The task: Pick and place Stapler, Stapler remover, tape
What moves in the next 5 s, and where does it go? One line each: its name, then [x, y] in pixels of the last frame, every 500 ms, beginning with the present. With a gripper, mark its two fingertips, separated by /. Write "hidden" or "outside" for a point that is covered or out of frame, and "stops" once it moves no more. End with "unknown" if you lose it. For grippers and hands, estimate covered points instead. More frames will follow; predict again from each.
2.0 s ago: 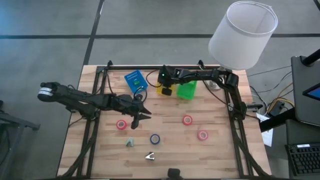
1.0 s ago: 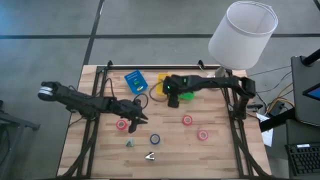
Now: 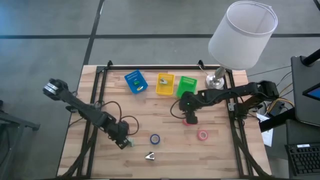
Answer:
mint green staple remover: [130, 143] [130, 143] [130, 143] [130, 143] hidden [137, 136] hidden hidden hidden hidden hidden
robot's left gripper: [123, 142]/[124, 144] [124, 143]/[125, 145] [128, 141]/[129, 143] [127, 140]/[129, 143] [127, 140]/[130, 145] [132, 139]/[133, 141] [148, 121]/[149, 123] [159, 89]/[159, 90] [165, 83]/[165, 84] [164, 82]/[165, 84] [164, 88]/[165, 91]
robot's right gripper: [183, 114]/[182, 109] [184, 114]/[184, 109] [184, 114]/[184, 109] [184, 114]/[184, 109] [184, 114]/[184, 109] [184, 114]/[184, 109] [184, 115]/[184, 110] [188, 126]/[188, 121] [187, 127]/[187, 122] [187, 131]/[187, 126] [187, 133]/[186, 128]

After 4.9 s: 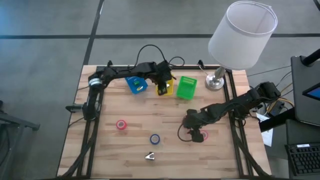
black and silver staple remover: [150, 156] [150, 156] [150, 156] [150, 156] [150, 156] hidden hidden hidden [165, 86] stops
robot's left gripper: [165, 83]/[165, 86] [159, 118]/[158, 122] [151, 147]/[150, 150] [151, 151]/[151, 154] [152, 153]/[151, 156] [152, 153]/[152, 156] [151, 135]/[151, 137] [163, 97]/[163, 98] [164, 82]/[164, 84] [162, 83]/[163, 86] [163, 85]/[164, 88]
robot's right gripper: [188, 133]/[187, 128] [187, 131]/[185, 126] [182, 126]/[180, 121] [181, 123]/[178, 118] [181, 123]/[179, 118] [181, 123]/[179, 118] [181, 123]/[179, 118] [182, 125]/[181, 120] [186, 130]/[186, 126] [186, 130]/[186, 125] [191, 125]/[191, 121]

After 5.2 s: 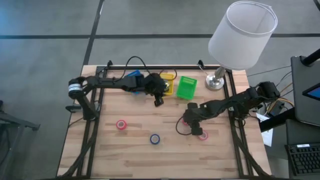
red tape roll: [187, 120] hidden hidden hidden hidden hidden hidden [188, 84] stops
robot's left gripper: [165, 91]/[166, 94] [167, 108]/[167, 111] [167, 112]/[167, 114] [163, 121]/[163, 123] [164, 126]/[164, 129] [164, 126]/[164, 128] [164, 127]/[164, 129] [159, 136]/[159, 138] [156, 134]/[155, 136] [155, 132]/[154, 135] [157, 132]/[156, 137]
robot's right gripper: [188, 125]/[187, 120] [188, 126]/[187, 121] [187, 126]/[187, 123] [182, 105]/[182, 104] [184, 89]/[184, 87] [185, 92]/[186, 89] [187, 87]/[189, 83] [185, 102]/[186, 98] [186, 111]/[186, 107] stops

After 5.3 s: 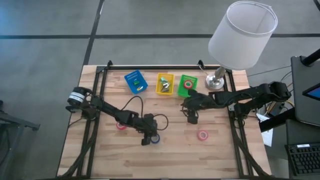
blue tape roll: [155, 138] [163, 125] [167, 119] [168, 119] [170, 118] [170, 118] [170, 118] [170, 118] [172, 117] [175, 116] hidden
robot's left gripper: [157, 133]/[157, 135] [164, 120]/[164, 122] [167, 112]/[167, 113] [168, 111]/[169, 112] [172, 110]/[172, 111] [170, 110]/[170, 111] [163, 108]/[163, 108] [159, 106]/[159, 106] [159, 107]/[159, 107] [157, 111]/[157, 111] [156, 113]/[156, 113]
robot's right gripper: [181, 110]/[181, 106] [173, 121]/[172, 117] [169, 124]/[167, 121] [169, 121]/[168, 117] [172, 119]/[171, 117] [171, 117]/[171, 117] [172, 121]/[171, 118] [172, 121]/[171, 117] [172, 122]/[171, 119] [176, 111]/[176, 110] [187, 92]/[187, 90]

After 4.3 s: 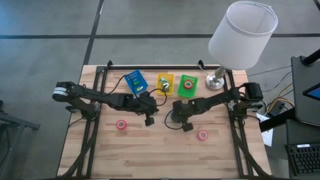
blue tape roll: [175, 116] hidden hidden [186, 92] stops
robot's left gripper: [158, 110]/[158, 110] [156, 113]/[156, 113] [156, 113]/[156, 113] [156, 113]/[156, 113] [156, 112]/[156, 112] [158, 103]/[158, 103] [159, 99]/[159, 100] [159, 98]/[159, 98] [158, 97]/[159, 100] stops
robot's right gripper: [175, 120]/[175, 120] [185, 92]/[185, 91] [185, 95]/[186, 93] [184, 96]/[185, 92] [193, 112]/[194, 108] [203, 127]/[206, 123] [204, 134]/[207, 130] [201, 136]/[203, 132] [201, 136]/[203, 132] [200, 137]/[202, 132] [199, 134]/[200, 131]

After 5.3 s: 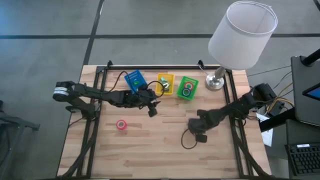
red tape roll: [121, 125] [121, 125] [121, 125] [121, 125] [121, 125] [121, 125] [121, 125] hidden [150, 114] [162, 102] [166, 101]
robot's left gripper: [158, 96]/[160, 101] [155, 103]/[157, 107] [156, 108]/[158, 111] [155, 104]/[158, 108] [156, 109]/[158, 113] [133, 122]/[134, 124] [124, 125]/[126, 127] [125, 126]/[126, 128] [150, 118]/[150, 120] [164, 105]/[165, 106] [171, 103]/[171, 104]
robot's right gripper: [198, 129]/[198, 128] [182, 99]/[183, 97] [190, 81]/[191, 80] [189, 85]/[190, 83] [188, 88]/[190, 85] [183, 105]/[184, 101] [183, 106]/[184, 102] [183, 106]/[184, 102] [174, 103]/[176, 100] [169, 103]/[171, 99] [169, 104]/[171, 100]

